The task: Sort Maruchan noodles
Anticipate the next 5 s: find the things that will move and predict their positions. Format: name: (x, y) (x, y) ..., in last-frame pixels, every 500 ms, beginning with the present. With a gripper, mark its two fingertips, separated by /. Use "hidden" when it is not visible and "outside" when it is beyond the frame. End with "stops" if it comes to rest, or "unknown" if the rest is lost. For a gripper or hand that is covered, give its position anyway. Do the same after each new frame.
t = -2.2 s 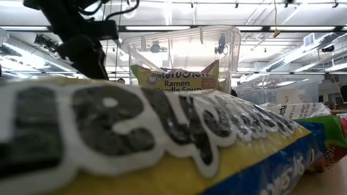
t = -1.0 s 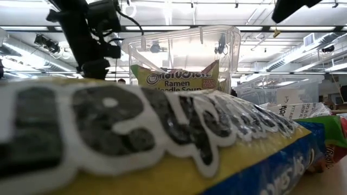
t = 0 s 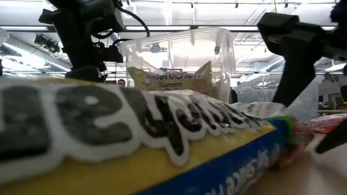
yellow and blue soy sauce ramen packet: (127, 138) (127, 139) (126, 140) (126, 141) (127, 142) (130, 143) (136, 144) (142, 144) stops
green lime chili shrimp ramen packet: (268, 133) (245, 85) (221, 36) (197, 8) (240, 57) (314, 135) (311, 133) (309, 131) (309, 142) (289, 132) (243, 67)
robot's left gripper: (106, 103)/(105, 108) (109, 102)/(108, 106) (114, 98)/(111, 102) (119, 93)/(116, 96) (97, 87)/(94, 91) (101, 83)/(99, 86) (100, 83)/(98, 87) (102, 83)/(99, 86) (102, 82)/(100, 85) (101, 82)/(100, 85) (103, 72)/(101, 74)
robot's right gripper: (321, 152)/(273, 123) outside outside outside outside outside outside outside outside (325, 140)/(315, 133) outside

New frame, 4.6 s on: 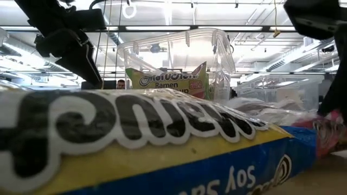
green lime chili shrimp ramen packet: (285, 130) (232, 51) (201, 3) hidden hidden hidden hidden hidden hidden hidden hidden
robot's left gripper: (101, 81)/(98, 83) (105, 71)/(103, 73) (115, 63)/(113, 64) (114, 63)/(111, 65) (115, 63)/(113, 64) (123, 66)/(122, 69) (128, 69)/(127, 68) (127, 68)/(120, 61) (106, 69)/(103, 68) (106, 66)/(102, 65) (106, 66)/(103, 65)
robot's right gripper: (322, 126)/(319, 124) outside (195, 1)/(195, 2) (194, 67)/(194, 67) (194, 93)/(195, 93) (214, 53)/(214, 55) (259, 83)/(257, 84) (225, 80)/(224, 80) (328, 103)/(325, 100) outside outside

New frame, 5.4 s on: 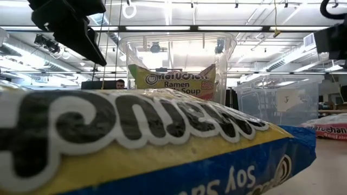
clear plastic bin with paper label: (278, 102) (278, 102) (278, 102) (278, 102) (278, 102) (278, 102) (278, 102) (276, 100) (271, 98) (266, 98) (261, 99)
red beef ramen packet: (332, 127) (333, 124) (329, 124) (327, 124) (327, 122) (288, 49) (266, 44) (271, 69) (263, 86) (258, 95) (253, 103)
robot's left gripper: (105, 64)/(101, 63) (105, 64)/(100, 63) (104, 65)/(100, 64) (105, 65)/(101, 64) (103, 66)/(99, 65) (109, 35)/(103, 31) (116, 4)/outside (114, 8)/outside (111, 14)/(106, 6) stops
robot's right gripper: outside outside outside outside/(346, 127) outside (292, 37)/(292, 37) (267, 35)/(267, 34) (273, 63)/(273, 63) (250, 71)/(249, 71) (249, 82)/(249, 82) (248, 88)/(248, 88)

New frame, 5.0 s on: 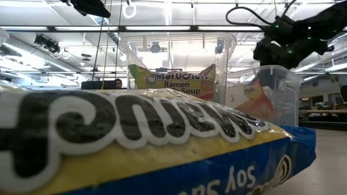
clear plastic bin with paper label: (261, 99) (265, 98) (262, 99) (263, 100) (269, 101) stops
red beef ramen packet: (253, 103) (266, 113) (255, 101) (260, 107) (275, 102) (280, 102) (263, 100) (261, 100) (257, 98) (252, 96) (247, 99)
robot's left gripper: (109, 15)/(104, 8) (112, 14)/(107, 7) (112, 15)/(107, 8) (112, 15)/(107, 8) (113, 14)/(108, 6) (102, 33)/(98, 29) (109, 42)/(108, 40) (99, 50)/(98, 49) (98, 42)/(96, 39) (98, 37)/(94, 32) (93, 32)/(87, 26)
robot's right gripper: (248, 88)/(248, 88) (259, 100)/(259, 101) (249, 86)/(249, 86) (263, 93)/(264, 93) (276, 89)/(276, 89) (280, 92)/(280, 92) (257, 84)/(257, 84) (255, 83)/(255, 83) (249, 81)/(249, 82) (246, 79)/(246, 79) (240, 88)/(240, 88)

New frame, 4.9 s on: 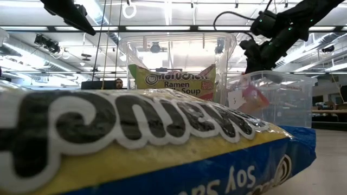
red beef ramen packet: (247, 99) (246, 103) (248, 104) (249, 109) stops
robot's left gripper: (95, 33)/(89, 28) (95, 27)/(88, 21) (98, 23)/(91, 16) (100, 21)/(93, 13) (100, 21)/(93, 13) (100, 20)/(94, 12) outside (108, 11)/(104, 3) (107, 13)/(103, 5) (108, 11)/(104, 3) (110, 11)/(106, 2)
robot's right gripper: (240, 84)/(241, 84) (237, 93)/(237, 93) (239, 93)/(239, 94) (237, 96)/(238, 97) (234, 87)/(237, 92) (251, 42)/(250, 49) outside outside outside outside outside

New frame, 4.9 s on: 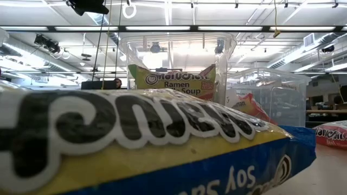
red beef ramen packet: (337, 134) (337, 134) (337, 134) (344, 133) (346, 133) (346, 132) (326, 105) (295, 84) (264, 63) (261, 99) (260, 104)
robot's left gripper: (108, 12)/(104, 3) (113, 13)/(109, 4) (112, 14)/(108, 6) (112, 16)/(107, 8) (110, 17)/(106, 10) (110, 18)/(106, 10) (110, 18)/(106, 10) (110, 18)/(106, 11) (111, 17)/(107, 9) (110, 19)/(105, 11) (112, 21)/(109, 14)
robot's right gripper: outside outside outside outside outside outside outside (272, 23)/(272, 23) (267, 47)/(267, 47) (263, 82)/(263, 82) (258, 89)/(258, 89)

